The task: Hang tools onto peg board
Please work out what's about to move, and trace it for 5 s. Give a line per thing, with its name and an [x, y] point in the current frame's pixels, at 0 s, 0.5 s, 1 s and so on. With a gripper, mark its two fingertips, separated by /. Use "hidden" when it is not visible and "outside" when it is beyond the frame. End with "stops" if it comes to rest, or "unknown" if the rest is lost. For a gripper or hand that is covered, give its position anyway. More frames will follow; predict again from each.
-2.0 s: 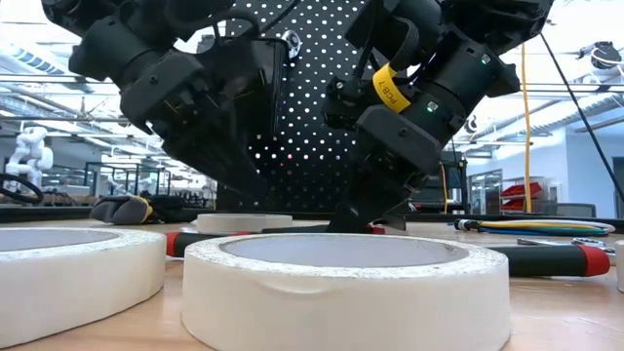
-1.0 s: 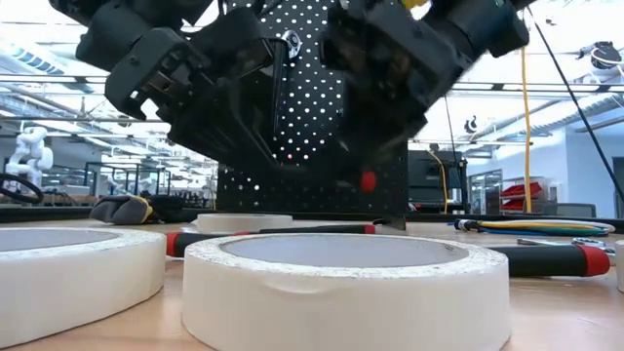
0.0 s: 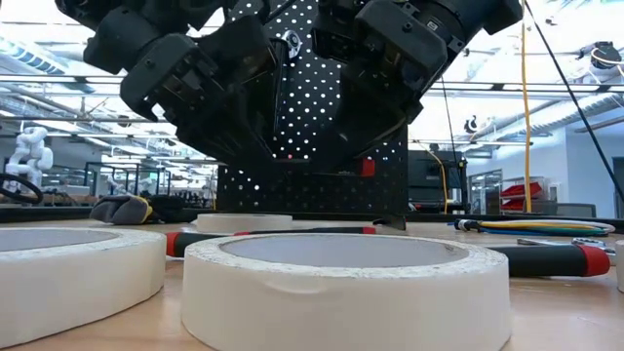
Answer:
black and red screwdriver: [285, 166] [286, 166] [264, 117] [229, 24] hidden hidden hidden hidden hidden hidden [279, 23]
robot's left gripper: [283, 174]/[279, 171] [277, 173]/[276, 172] [266, 118]/[265, 116] [225, 7]/[223, 4] outside outside outside outside outside outside outside
robot's right gripper: [313, 168]/[314, 170] [308, 162]/[312, 167] [318, 38]/[324, 71] outside outside outside outside outside outside outside outside

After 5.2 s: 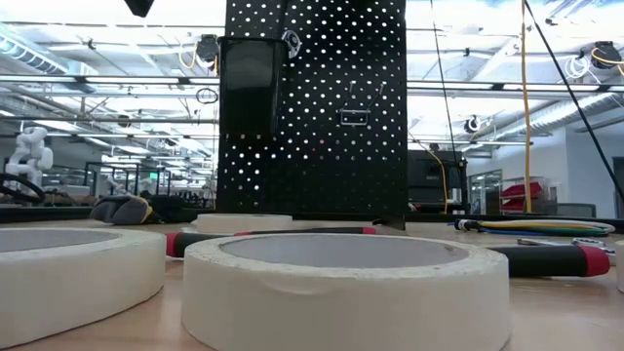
black and red screwdriver: [279, 23] [259, 76] stops
robot's left gripper: outside outside [212, 31]/[199, 8] [288, 145]/[280, 140] [297, 224]/[291, 228] [290, 244]/[289, 245] [300, 175]/[299, 174] [280, 16]/[280, 14] outside outside outside
robot's right gripper: outside outside outside [377, 86]/[385, 120] [388, 95]/[396, 129] [377, 84]/[387, 120] [376, 70]/[386, 110] outside/[374, 34] outside outside outside

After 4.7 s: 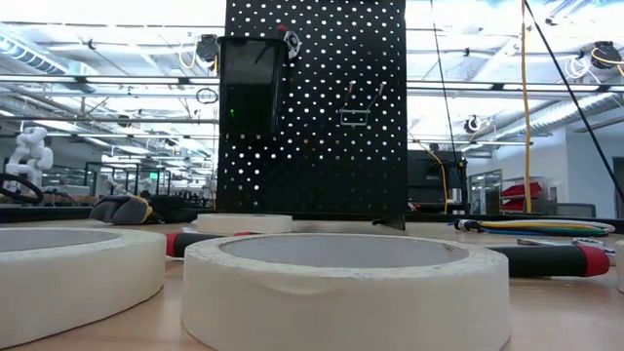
black and red screwdriver: hidden hidden hidden hidden hidden [256, 2] [261, 14] [258, 55] [255, 80] stops
robot's left gripper: outside outside outside outside outside [204, 31]/[201, 9] [203, 30]/[198, 8] [203, 30]/[198, 8] [201, 30]/[194, 6] [226, 25]/outside [212, 134]/[177, 112]
robot's right gripper: outside outside outside outside outside outside outside outside outside outside [427, 32]/[419, 67]

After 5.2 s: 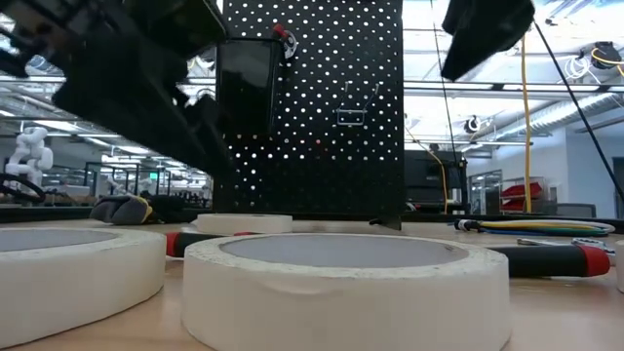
black and red screwdriver: [273, 248] [273, 248] [273, 248] [273, 248] [276, 249] hidden hidden hidden [312, 5] [308, 1] hidden
white masking tape roll: [346, 298] [346, 298] [346, 298] [346, 298] [341, 303] [337, 307] [334, 311] [331, 315] stops
black and red screwdriver: [327, 239] [327, 239] [327, 239] [327, 239] [329, 239] [345, 238] [363, 238] [380, 237] stops
robot's left gripper: [231, 165]/[200, 148] [209, 218]/[177, 211] [200, 235]/[166, 241] [196, 260]/[155, 271] [185, 270]/[169, 275] [182, 204]/[176, 205] [184, 52]/[177, 47] [219, 10]/[213, 6] [240, 3]/[235, 0] outside outside
robot's right gripper: [466, 39]/[447, 76] [458, 37]/[440, 69] [400, 28]/[402, 53] [371, 25]/[383, 52] [368, 26]/[382, 53] outside/[349, 21] outside/[285, 29] outside/[278, 7] outside/[276, 1] outside outside

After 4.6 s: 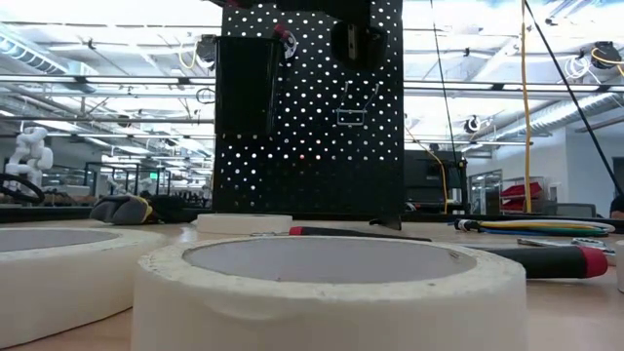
black and red screwdriver: [307, 1] hidden hidden hidden hidden hidden [287, 4] [273, 6] [266, 3] [251, 1] [251, 1]

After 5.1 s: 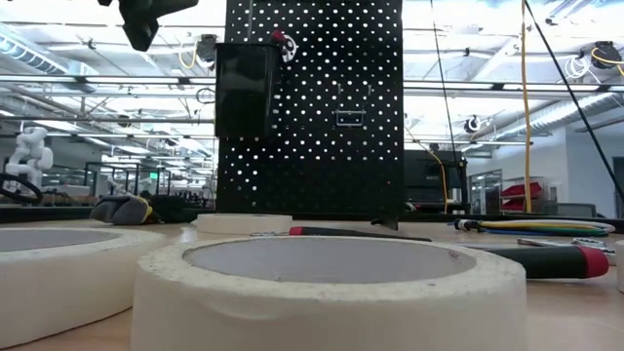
black and red screwdriver: [252, 1] [254, 18] [246, 36] [237, 54] [234, 66] [236, 78] [237, 80] [237, 80] [244, 77] [240, 79] [238, 80]
robot's left gripper: outside outside outside [199, 2]/outside [202, 13]/[202, 13] [250, 5]/[250, 5] [185, 13]/[185, 13] [224, 41]/[224, 41] [246, 20]/[246, 20] [255, 3]/[255, 3] outside
robot's right gripper: outside outside outside/[256, 0] outside outside outside outside outside outside outside outside

